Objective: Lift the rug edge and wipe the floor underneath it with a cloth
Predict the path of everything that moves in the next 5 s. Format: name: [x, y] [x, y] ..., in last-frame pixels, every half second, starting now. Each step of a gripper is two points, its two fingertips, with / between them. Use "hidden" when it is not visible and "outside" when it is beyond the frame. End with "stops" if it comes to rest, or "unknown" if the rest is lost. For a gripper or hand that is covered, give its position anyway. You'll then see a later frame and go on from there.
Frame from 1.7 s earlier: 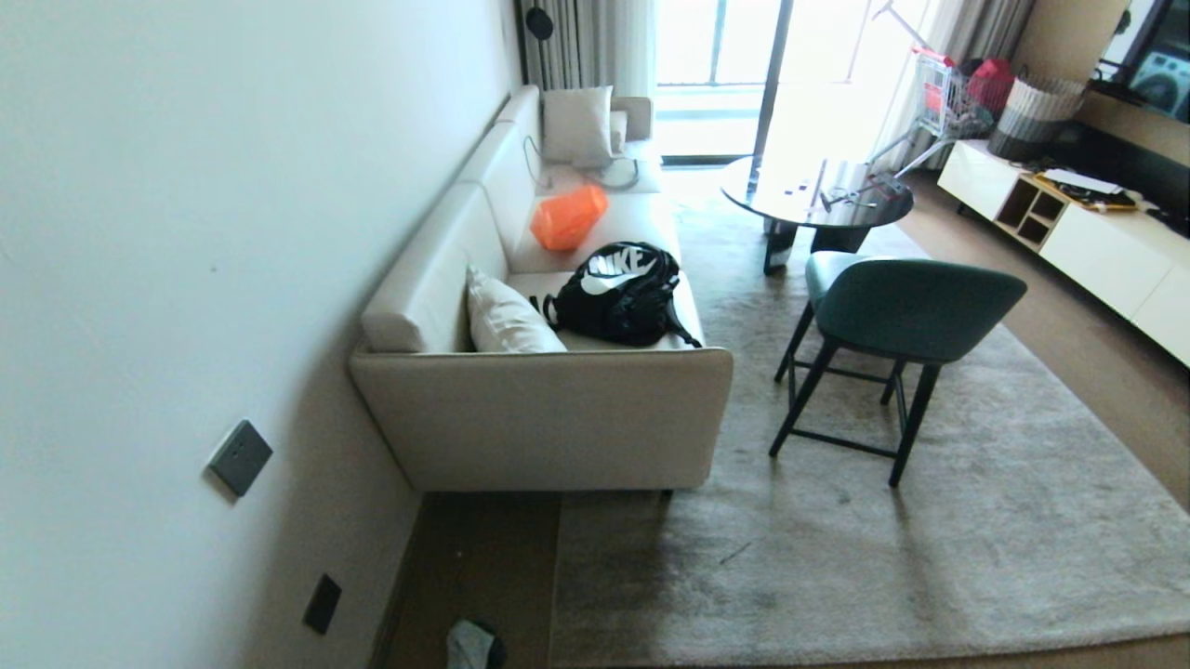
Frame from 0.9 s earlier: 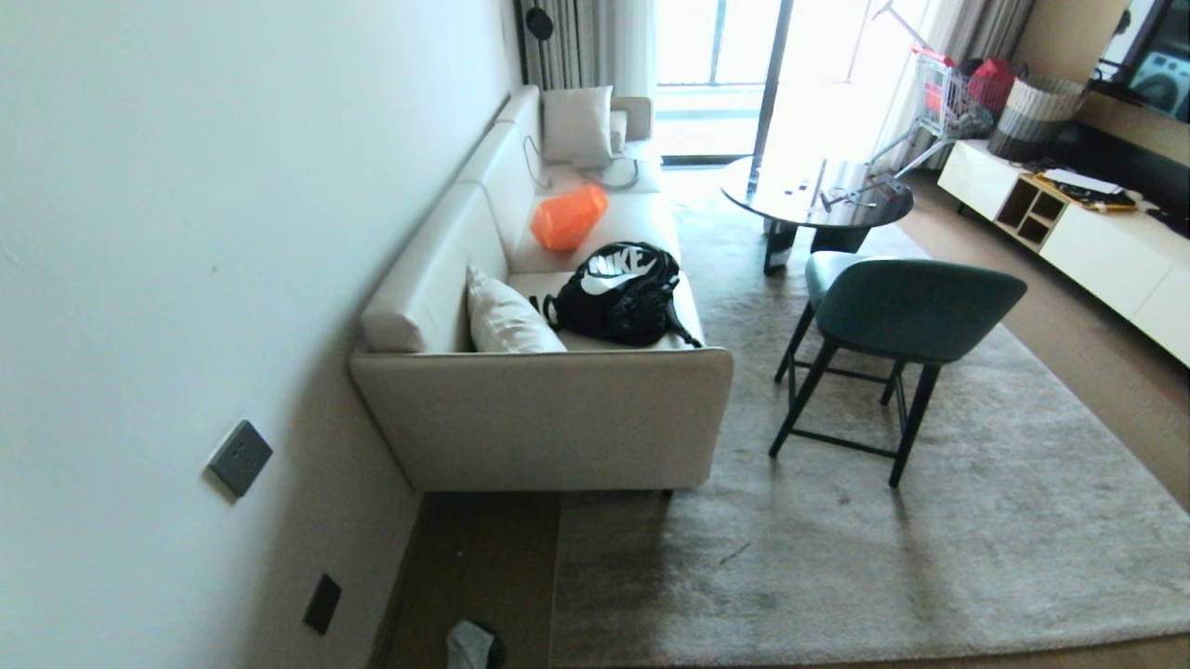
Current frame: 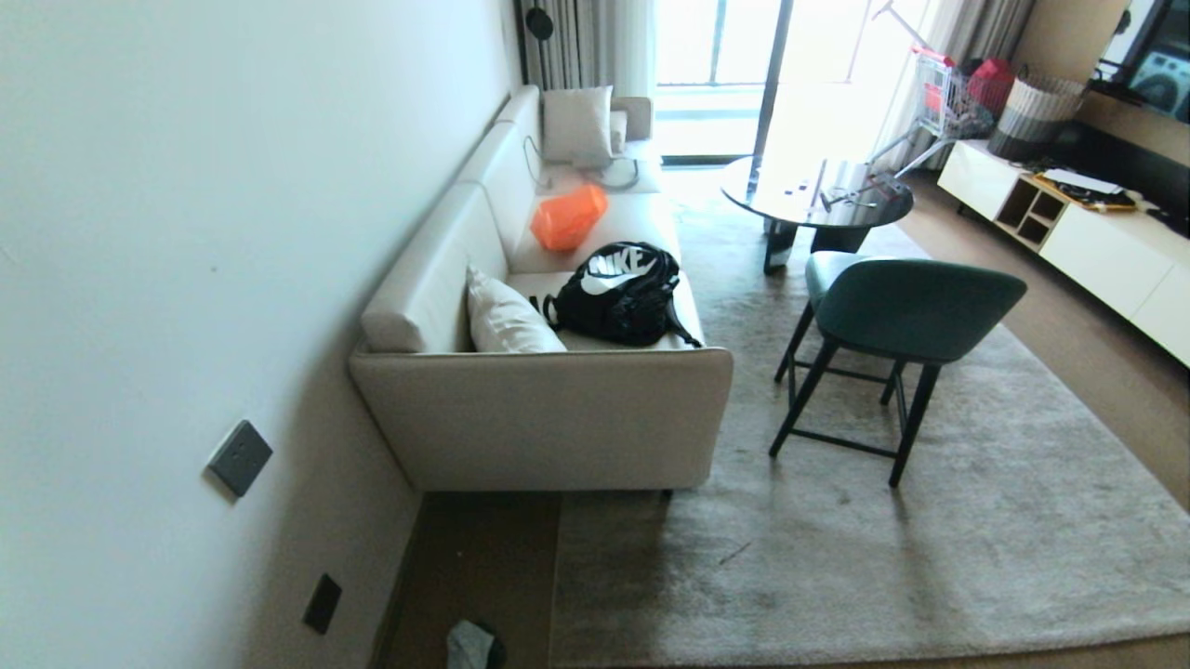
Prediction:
grey and dark green cloth: [474, 652] [474, 652] [472, 650] [471, 647] [467, 642] [460, 632] [452, 621] [443, 609] [438, 600] stops

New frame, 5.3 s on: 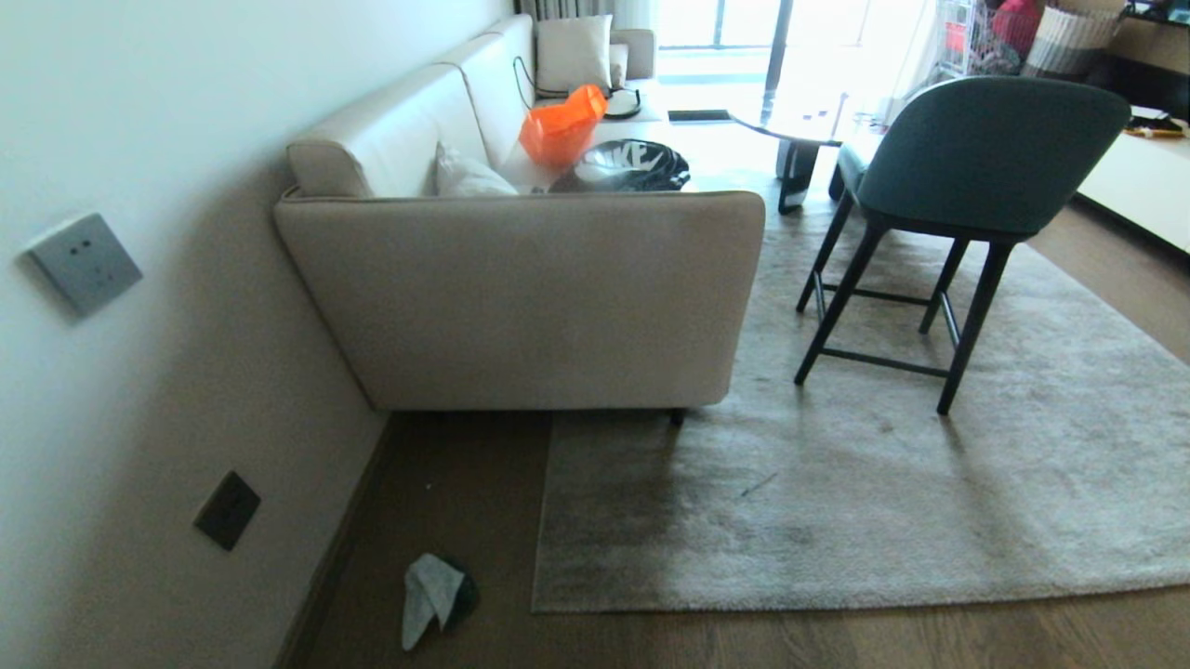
grey and dark green cloth: [435, 595] [435, 595] [435, 595] [435, 595] [435, 590] [434, 574] [432, 551] [429, 526] [423, 502] [415, 479] [406, 456]

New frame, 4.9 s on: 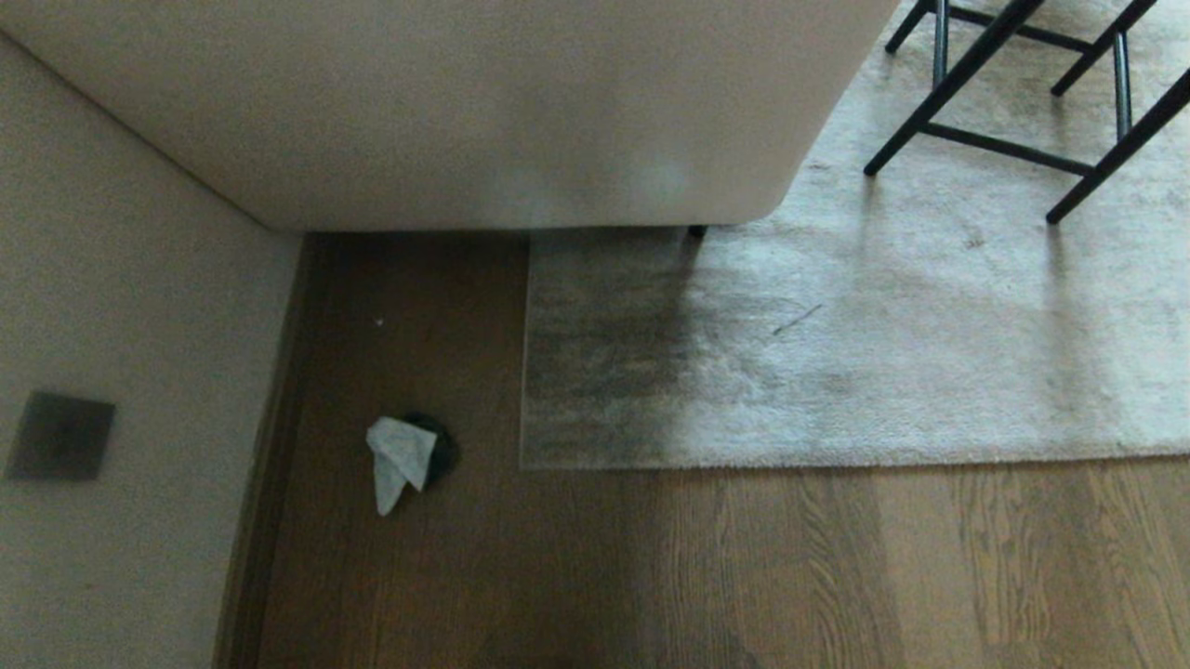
grey and dark green cloth: [407, 459] [396, 437] [382, 415] [363, 394] [340, 374] [311, 354] [292, 344] stops

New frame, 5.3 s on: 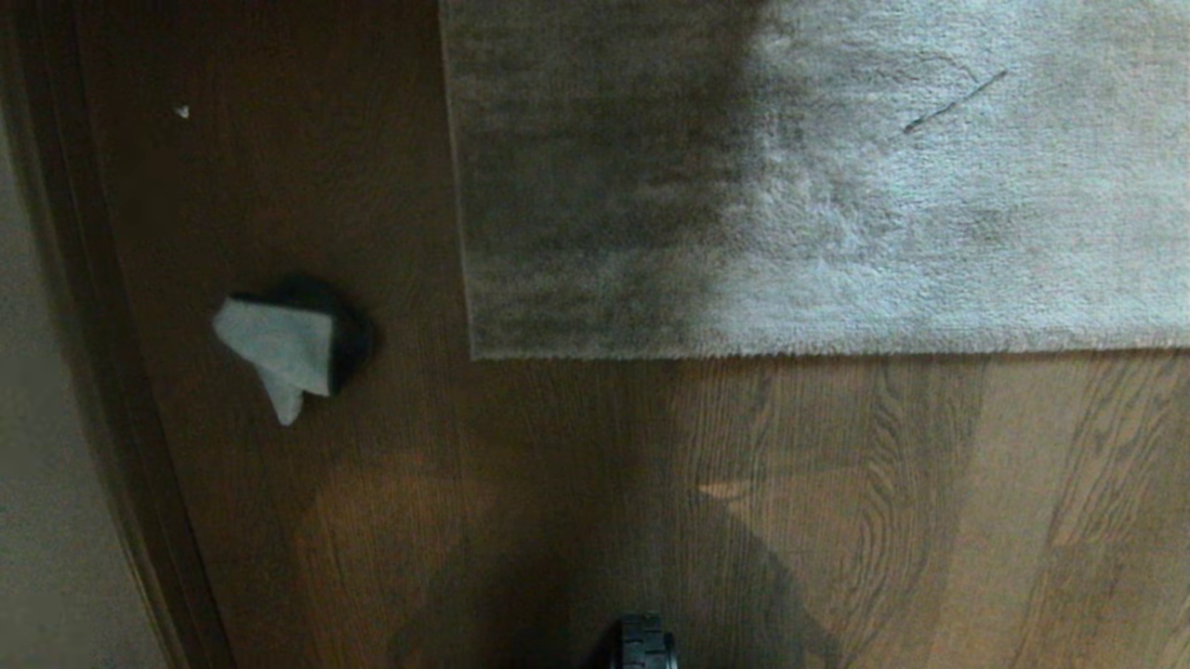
robot's left gripper: outside outside [89, 603]/[93, 604] [158, 435]/[162, 435] [121, 312]/[206, 312] [126, 285]/[237, 283] [195, 299]/[298, 297] [248, 311]/[343, 310] [254, 327]/[347, 326] [263, 333]/[333, 332] [291, 334]/[296, 334]

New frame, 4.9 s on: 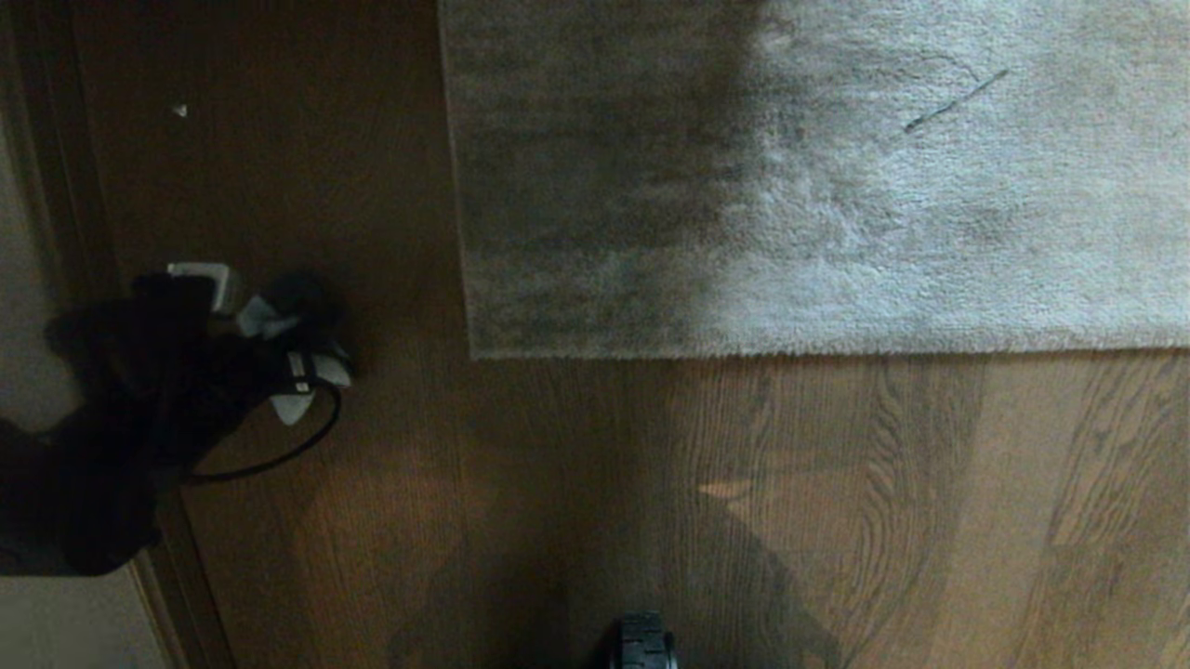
grey and dark green cloth: [294, 344] [281, 359] [254, 386] [218, 421] [207, 450] [201, 506] [190, 595] [178, 661] [165, 663] [141, 653] [125, 646]
robot's left gripper: [293, 333]/[297, 333] [273, 344]/[278, 344] [233, 381]/[239, 381] [187, 412]/[194, 412] [179, 443]/[186, 443] [171, 494]/[178, 494] [147, 620]/[155, 620] outside outside outside outside

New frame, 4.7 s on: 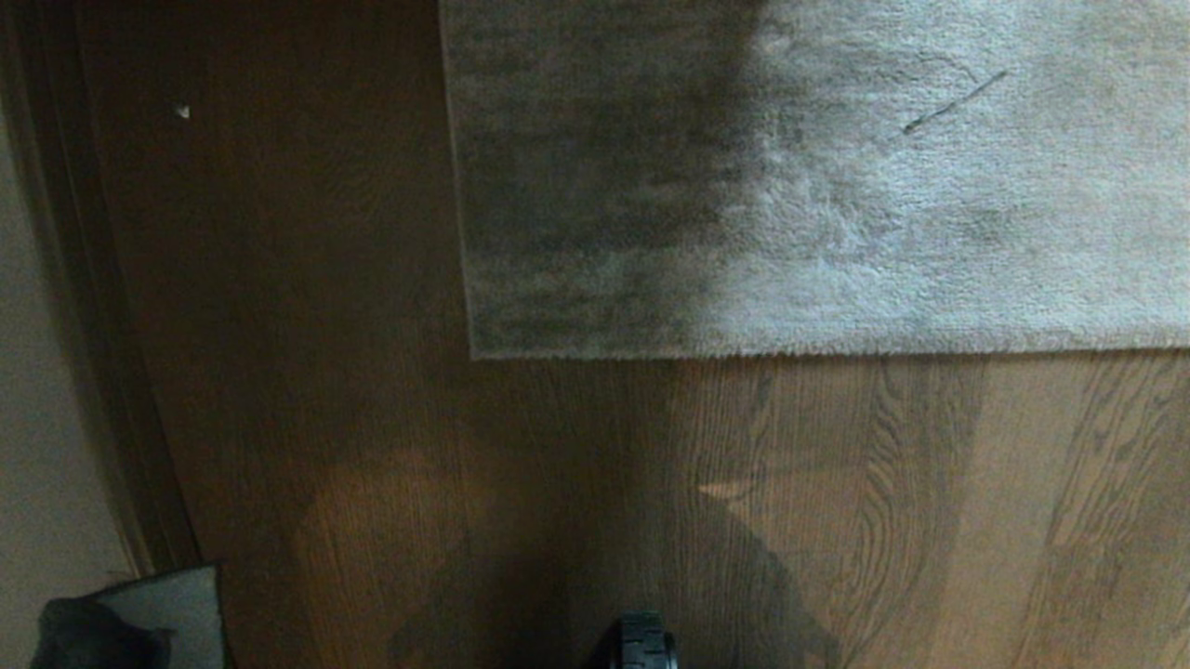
robot's right gripper: outside outside outside outside outside outside [993, 663]/[993, 660] [934, 661]/[934, 657] [865, 622]/[865, 620] [807, 588]/[813, 546] [761, 562]/[784, 505]

